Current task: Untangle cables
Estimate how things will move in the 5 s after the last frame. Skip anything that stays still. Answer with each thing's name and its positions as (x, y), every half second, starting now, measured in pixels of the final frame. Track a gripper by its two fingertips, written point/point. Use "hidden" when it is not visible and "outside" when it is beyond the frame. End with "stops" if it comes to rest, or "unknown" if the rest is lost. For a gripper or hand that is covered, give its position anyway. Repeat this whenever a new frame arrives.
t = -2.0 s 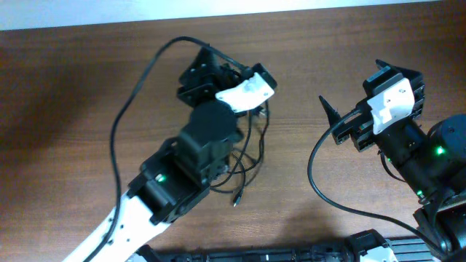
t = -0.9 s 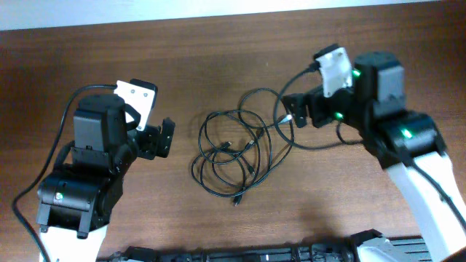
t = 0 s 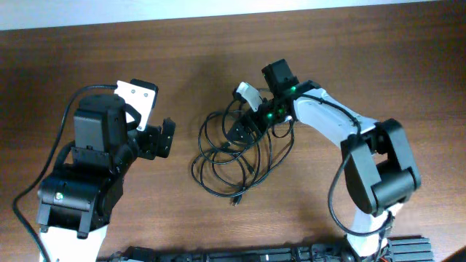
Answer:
black cable with dark plugs: (230, 156) (230, 156) (229, 157) (226, 157) (237, 128) (262, 95) (272, 105) (250, 168) (301, 185) (401, 172) (457, 165)
black cable with gold plugs: (239, 147) (239, 148) (238, 149) (237, 150) (243, 143) (248, 137) stops
black cable with silver plugs: (249, 143) (249, 143) (249, 143) (249, 143) (250, 143) (255, 139) (254, 135) (244, 137) (240, 138) stops
robot's right gripper: (228, 137)/(243, 120) (232, 140)/(248, 124) (230, 146)/(243, 134) (225, 136)/(226, 136) (240, 91)/(240, 91) (292, 5)/(292, 5) (290, 56)/(290, 56) (267, 128)/(267, 127) (288, 58)/(288, 58) outside outside

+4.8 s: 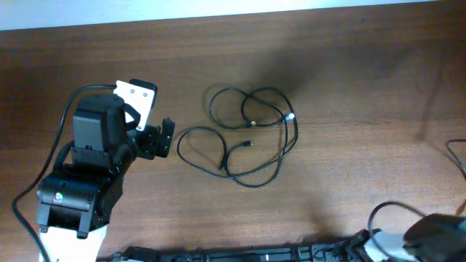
black cable with dark plugs: (460, 164) (452, 166) (447, 170) (443, 175) (443, 179) stops
black cable with gold plugs: (250, 136) (250, 136) (250, 136) (250, 136) (250, 136) (250, 129) (253, 91) (257, 53) (312, 36) (416, 69) (445, 104)
robot's right gripper: outside outside outside (404, 76)/(432, 94) (280, 105)/(307, 101) (268, 136)/(291, 134) (258, 142)/(258, 142) (245, 50)/(245, 50) outside outside outside

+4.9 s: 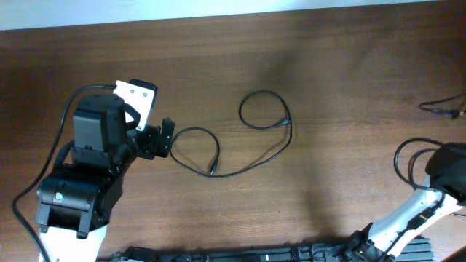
black cable with gold plugs: (446, 106) (440, 89) (443, 95) (441, 124) stops
black cable with silver plugs: (234, 138) (234, 138) (234, 138) (234, 138) (234, 138) (234, 138) (234, 138) (232, 138) (228, 136) (282, 99) (358, 67)
robot's right gripper: outside outside outside outside (338, 51)/(367, 65) (279, 112)/(310, 118) (260, 116)/(296, 114) (265, 156)/(294, 160) (270, 142)/(270, 142) (303, 74)/(303, 74) (464, 1)/(464, 1)

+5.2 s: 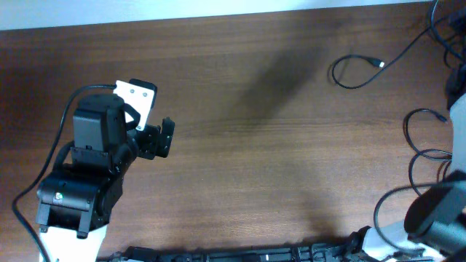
black cable with silver plugs: (399, 52) (385, 60) (379, 64) stops
robot's right gripper: outside (408, 48)/(427, 73) (405, 67)/(439, 85) (327, 75)/(368, 71) (325, 78)/(364, 75) (318, 91)/(354, 86) (316, 116)/(353, 107) (315, 139)/(350, 130) (319, 146)/(356, 136) stops

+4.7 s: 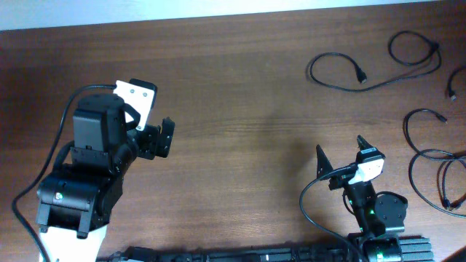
robot's left gripper: (121, 108)/(167, 121) (126, 109)/(171, 122) (133, 129)/(174, 135) (132, 147)/(173, 151) (128, 153)/(169, 156) (123, 155)/(163, 153) stops

